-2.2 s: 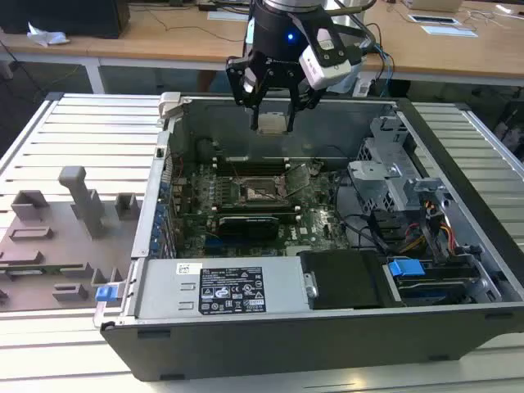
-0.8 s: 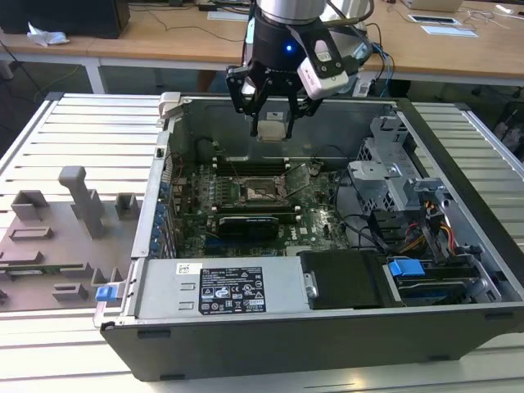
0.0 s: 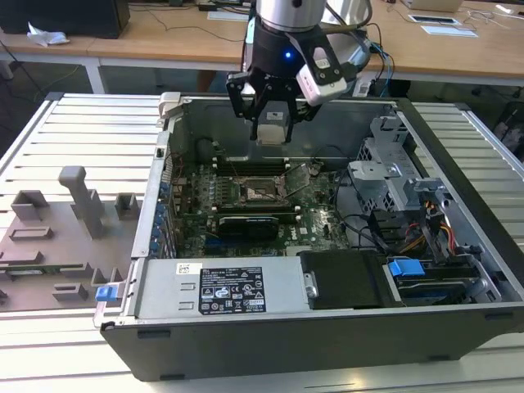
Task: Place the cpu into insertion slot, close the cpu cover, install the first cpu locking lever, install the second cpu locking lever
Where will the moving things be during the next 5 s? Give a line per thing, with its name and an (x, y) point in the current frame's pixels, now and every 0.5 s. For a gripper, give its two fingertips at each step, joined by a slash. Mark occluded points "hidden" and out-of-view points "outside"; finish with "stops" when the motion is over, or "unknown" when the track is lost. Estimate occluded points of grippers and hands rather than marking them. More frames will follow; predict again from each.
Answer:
silver square CPU chip: (271, 135) (271, 137) (270, 139) (270, 142) (270, 144) (270, 146) (270, 148) (269, 150) (269, 152) (269, 155) (269, 157)
gripper: (284, 141)/(256, 140) (284, 143)/(256, 142) (283, 145)/(256, 144) (283, 148)/(256, 147) (283, 150)/(255, 149) (282, 152)/(255, 151) (282, 154)/(255, 153) (282, 156)/(255, 155) (282, 158)/(255, 157) (281, 160)/(255, 159) (281, 162)/(255, 162)

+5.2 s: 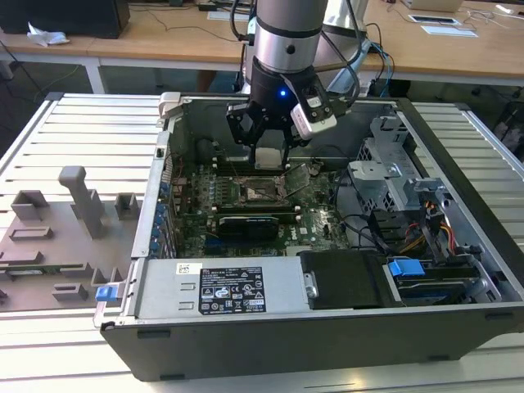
silver square CPU chip: (269, 158) (268, 160) (268, 163) (267, 165) stops
gripper: (281, 163)/(255, 163) (280, 166)/(254, 165) (280, 167)/(254, 167) (280, 170)/(254, 169) (279, 173)/(254, 173) stops

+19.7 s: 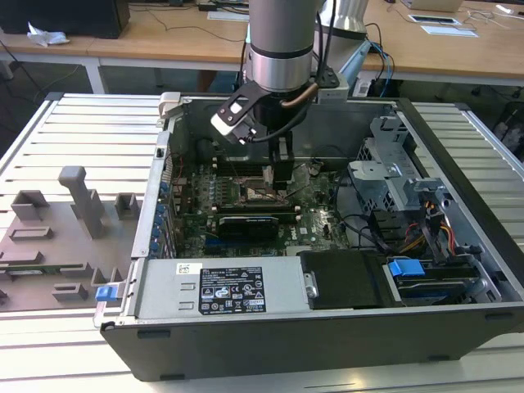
gripper: (279, 189)/(277, 170) (279, 189)/(277, 171) (278, 189)/(278, 171) (278, 189)/(278, 171) (278, 190)/(279, 171) (277, 190)/(279, 171) (278, 189)/(278, 171) (279, 189)/(277, 170) (279, 188)/(276, 169) (278, 180)/(275, 163) (277, 177)/(275, 160)

